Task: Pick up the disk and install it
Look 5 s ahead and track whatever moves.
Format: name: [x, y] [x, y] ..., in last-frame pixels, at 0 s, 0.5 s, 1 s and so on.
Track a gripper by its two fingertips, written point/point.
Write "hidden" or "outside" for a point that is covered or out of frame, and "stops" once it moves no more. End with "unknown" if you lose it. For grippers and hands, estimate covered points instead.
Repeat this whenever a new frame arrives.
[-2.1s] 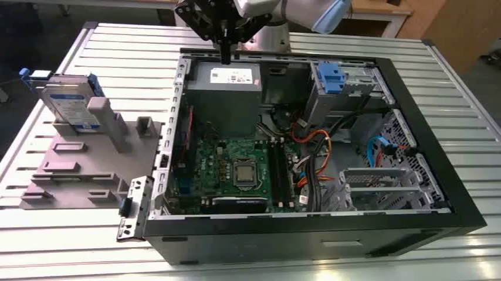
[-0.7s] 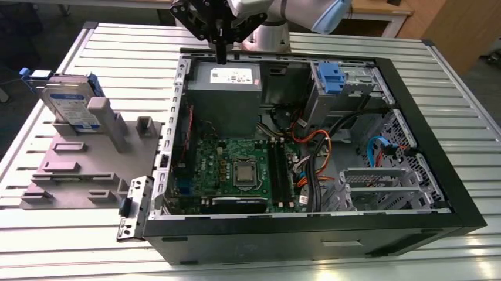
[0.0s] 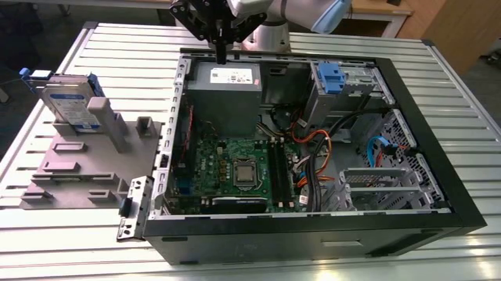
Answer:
black robot gripper: [219, 63]/[224, 63] [214, 64]/[219, 63] [207, 64]/[212, 63] [199, 64]/[204, 64] [191, 64]/[196, 64] [182, 65]/[187, 64] [175, 65]/[180, 64] [168, 64]/[174, 64] [164, 63]/[169, 63] [160, 62]/[164, 62] [155, 61]/[160, 61]

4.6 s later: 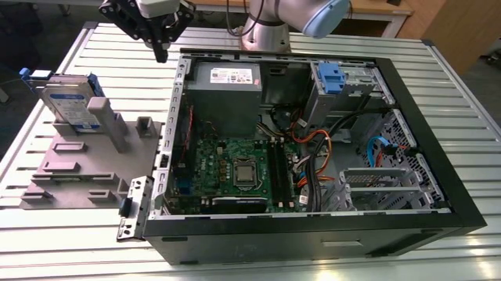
black robot gripper: [160, 62]/[164, 62] [154, 61]/[159, 61] [148, 61]/[153, 61] [141, 60]/[146, 60] [132, 60]/[137, 60] [124, 60]/[129, 60] [115, 60]/[120, 60] [106, 61]/[110, 61] [95, 61]/[100, 61] [84, 61]/[89, 61] [74, 62]/[78, 61]

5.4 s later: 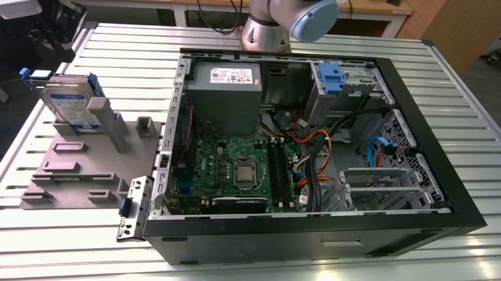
black robot gripper: [66, 62]/[70, 62] [55, 62]/[59, 62] [48, 62]/[53, 62] [43, 62]/[48, 62] [42, 62]/[47, 62] [41, 63]/[46, 63] [40, 66]/[45, 66] [41, 67]/[46, 67] [42, 68]/[47, 68] stops

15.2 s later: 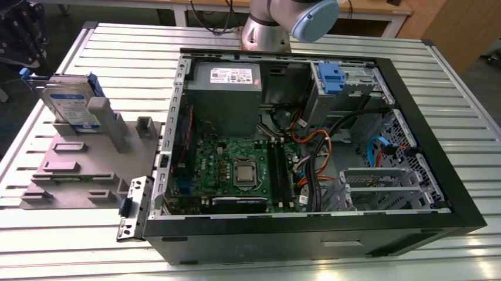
black robot gripper: [48, 76]/[50, 73] [53, 76]/[55, 74] [57, 76]/[59, 74] [58, 76]/[60, 73] [58, 77]/[61, 72] [56, 79]/[62, 70] [53, 82]/[64, 66] [50, 85]/[66, 62] [53, 86]/[68, 63] [55, 88]/[69, 65] [56, 91]/[68, 68]

